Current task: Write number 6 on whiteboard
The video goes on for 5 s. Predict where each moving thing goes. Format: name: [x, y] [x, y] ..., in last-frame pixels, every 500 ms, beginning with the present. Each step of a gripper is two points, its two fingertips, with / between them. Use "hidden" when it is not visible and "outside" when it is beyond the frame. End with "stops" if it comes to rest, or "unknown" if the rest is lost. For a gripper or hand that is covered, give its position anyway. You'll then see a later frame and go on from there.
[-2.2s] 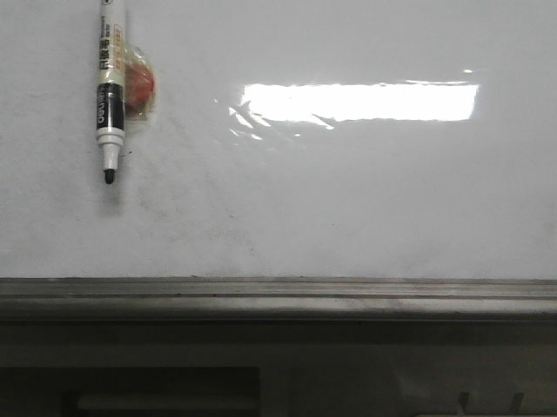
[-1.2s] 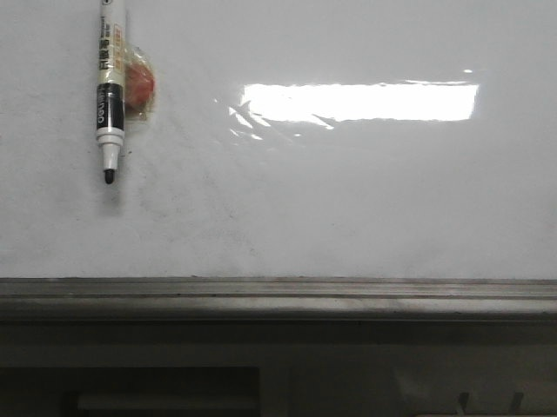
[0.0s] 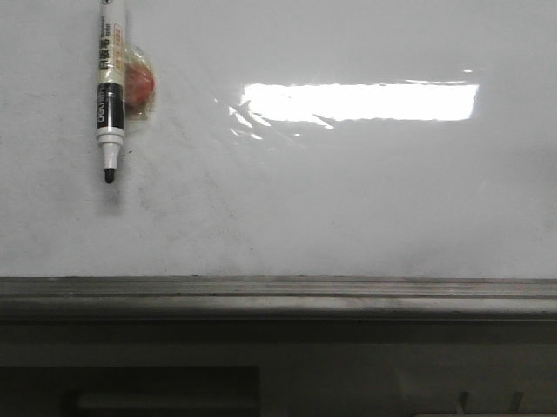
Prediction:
whiteboard marker with taped red magnet: [117, 78] [117, 78] [117, 78] [118, 78] [112, 70] [128, 86] [194, 122] [230, 94] [259, 52] [303, 11] [431, 1]
left gripper: outside outside outside [148, 96]/[101, 126] [125, 133]/[105, 134] [114, 187]/[100, 177] [163, 217]/[148, 203] outside outside outside outside
right gripper: outside outside outside outside outside [509, 9]/[481, 49] [342, 5]/[336, 46] outside outside outside outside

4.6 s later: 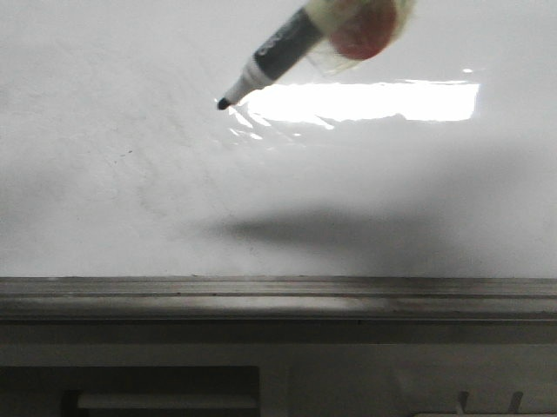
whiteboard marker with taped red magnet: [346, 3] [453, 0] [385, 87] [451, 104] [411, 71] [360, 29] [324, 20] [307, 27] [296, 22] [259, 6] [171, 25]
left gripper: outside outside outside outside outside outside outside [279, 65]/[254, 88] [270, 88]/[251, 82] [247, 68]/[229, 65] [179, 85]/[158, 89]
right gripper: outside outside [423, 54]/[440, 63] [493, 71]/[510, 76] [464, 32]/[477, 39] outside outside outside outside outside outside

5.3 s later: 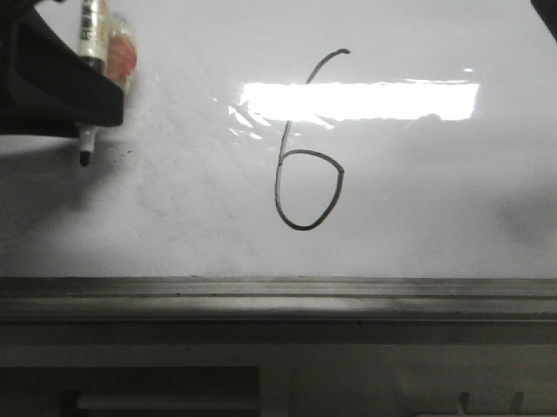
whiteboard marker with taped red magnet: [99, 49] [134, 80] [131, 80] stops
left gripper: [122, 109]/[97, 118] [158, 140]/[136, 142] [164, 141]/[129, 144] [139, 9]/[55, 45] outside outside outside outside outside outside outside

